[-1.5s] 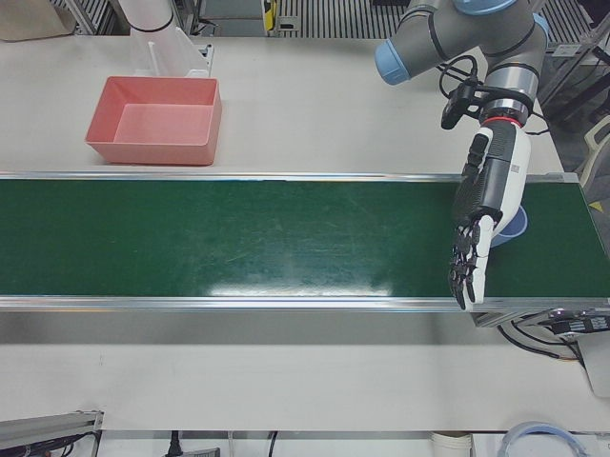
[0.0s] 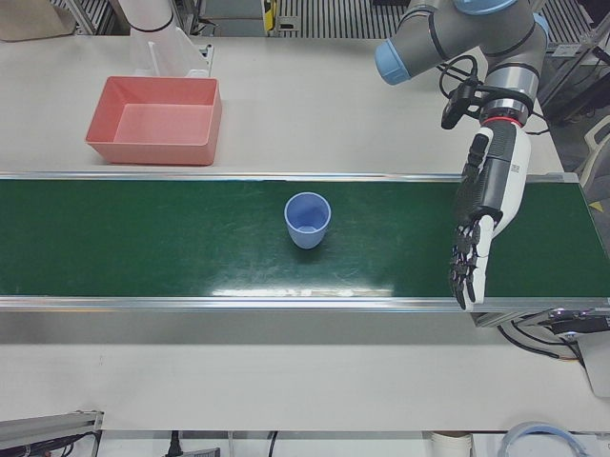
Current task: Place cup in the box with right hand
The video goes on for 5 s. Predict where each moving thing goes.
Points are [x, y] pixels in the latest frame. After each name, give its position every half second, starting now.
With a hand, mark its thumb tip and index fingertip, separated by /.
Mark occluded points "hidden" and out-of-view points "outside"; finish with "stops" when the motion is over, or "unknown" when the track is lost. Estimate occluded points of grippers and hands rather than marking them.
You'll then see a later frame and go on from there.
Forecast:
blue plastic cup: [308, 220] [245, 219] [181, 219] [118, 219] [55, 218] hidden hidden hidden hidden hidden hidden

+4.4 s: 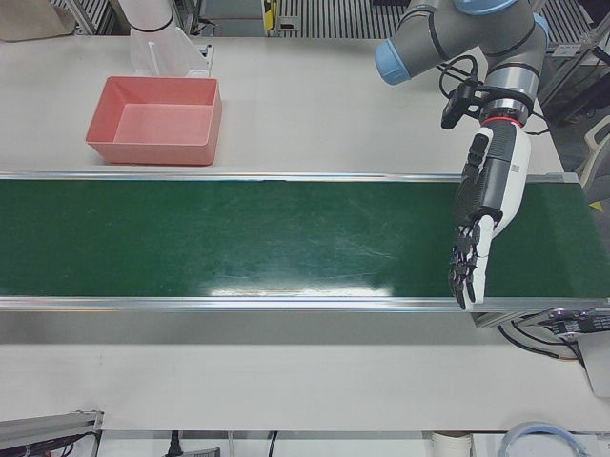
blue plastic cup: hidden hidden hidden hidden [55, 54] [91, 72] [127, 90] [153, 103] stops
left robot hand: outside outside outside outside [34, 37]/[83, 54] [38, 34]/[74, 57] [41, 30]/[65, 60] [43, 28]/[58, 62] outside outside outside

